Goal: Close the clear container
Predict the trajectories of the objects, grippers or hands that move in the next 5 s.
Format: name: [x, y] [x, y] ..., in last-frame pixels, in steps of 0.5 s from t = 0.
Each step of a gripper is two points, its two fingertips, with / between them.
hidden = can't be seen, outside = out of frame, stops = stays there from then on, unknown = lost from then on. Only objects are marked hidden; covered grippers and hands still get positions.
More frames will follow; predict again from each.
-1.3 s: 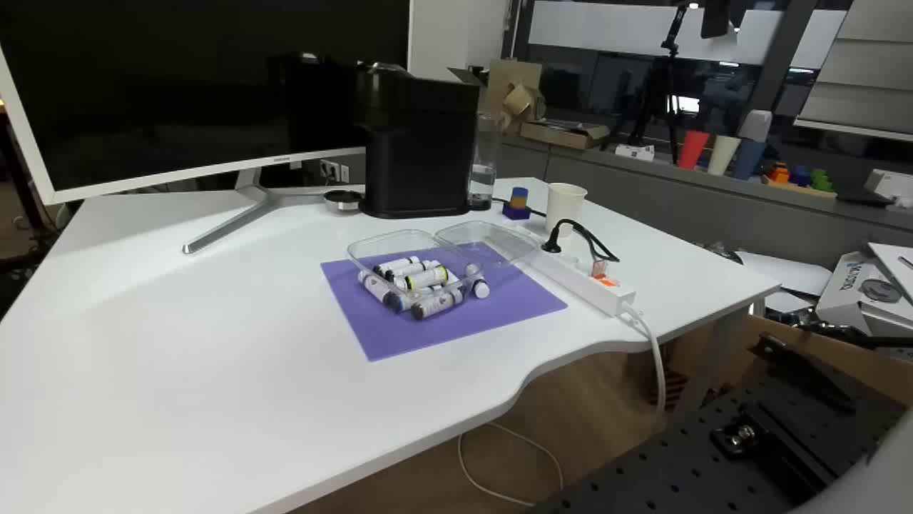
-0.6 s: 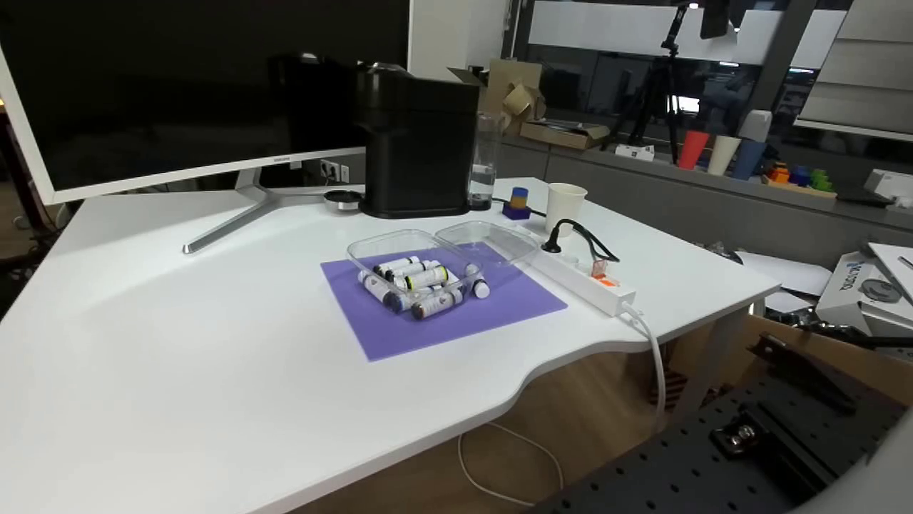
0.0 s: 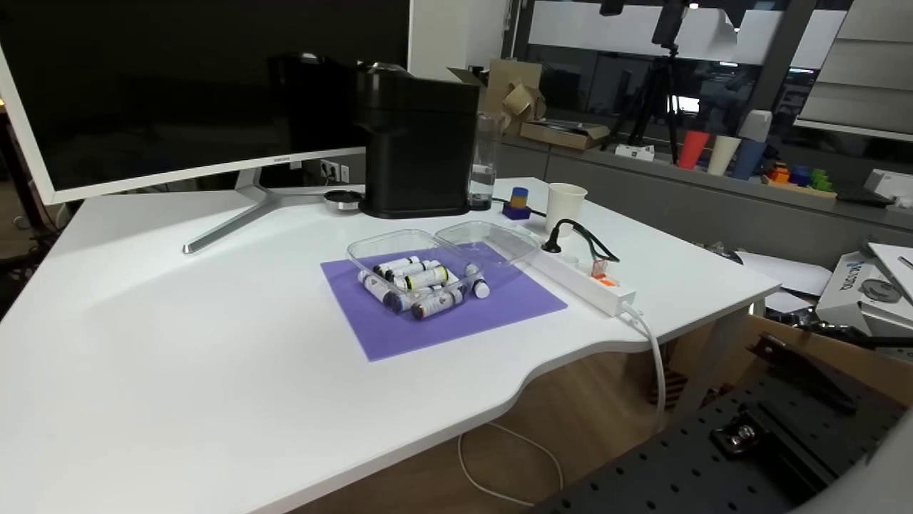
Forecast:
gripper: [657, 41]/[611, 16] [614, 97]/[562, 79] [574, 164]/[522, 146] [571, 165]/[519, 147] [553, 197]/[505, 172] [555, 232]/[511, 205] [560, 253]/[518, 225] [559, 259]/[519, 231] [551, 256]/[512, 230] [533, 253]/[495, 227] [518, 247]/[480, 220]

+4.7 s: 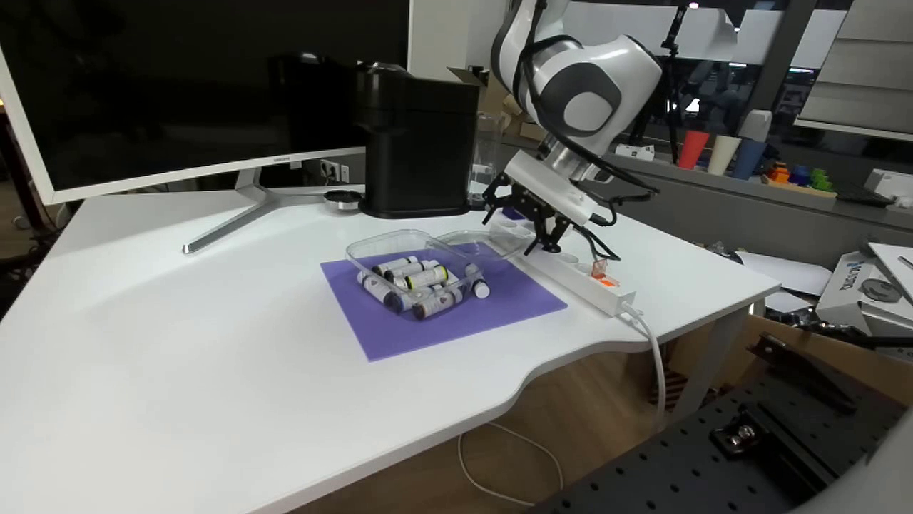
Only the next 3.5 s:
clear plastic container with hinged lid: [437, 267] [429, 262] [428, 251] [426, 247] [425, 243] [423, 243] [417, 258] [412, 271]
gripper: [525, 251]/[487, 224] [508, 239]/[471, 212] [495, 224]/[459, 198] [496, 208]/[459, 188] [483, 194]/[446, 178] [463, 189]/[426, 178] [448, 194]/[413, 190] [438, 210]/[408, 213]

